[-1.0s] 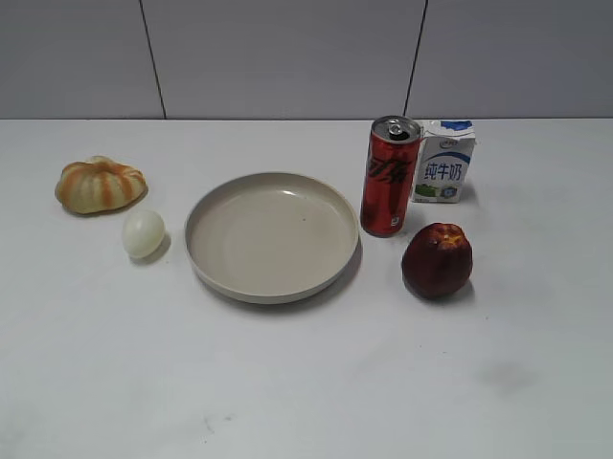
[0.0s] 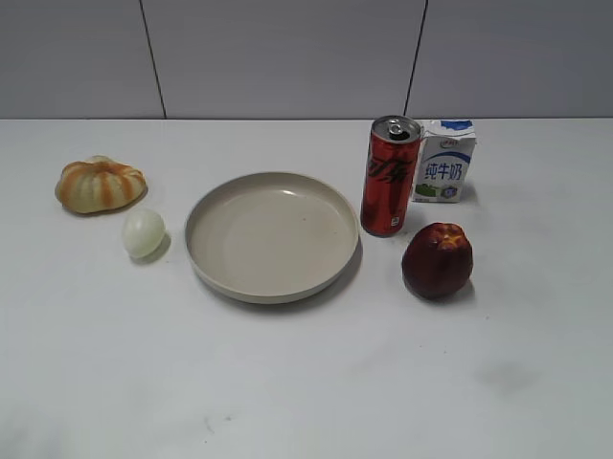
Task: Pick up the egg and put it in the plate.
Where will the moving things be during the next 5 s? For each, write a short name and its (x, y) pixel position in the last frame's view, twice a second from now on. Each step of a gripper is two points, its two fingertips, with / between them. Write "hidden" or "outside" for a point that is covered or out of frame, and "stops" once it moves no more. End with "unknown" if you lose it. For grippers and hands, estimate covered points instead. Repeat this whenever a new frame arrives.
white egg: (144, 233) (144, 233) (144, 233) (141, 234) (138, 234) (136, 202) (249, 205) (270, 239) (273, 239) stops
robot's left gripper: outside outside/(59, 201) (114, 213)/(164, 220) (117, 223)/(165, 228) (125, 243)/(167, 248) (126, 214)/(165, 218) (240, 201)/(275, 213) (255, 227)/(302, 244) (165, 169)/(218, 179) outside/(31, 134) outside

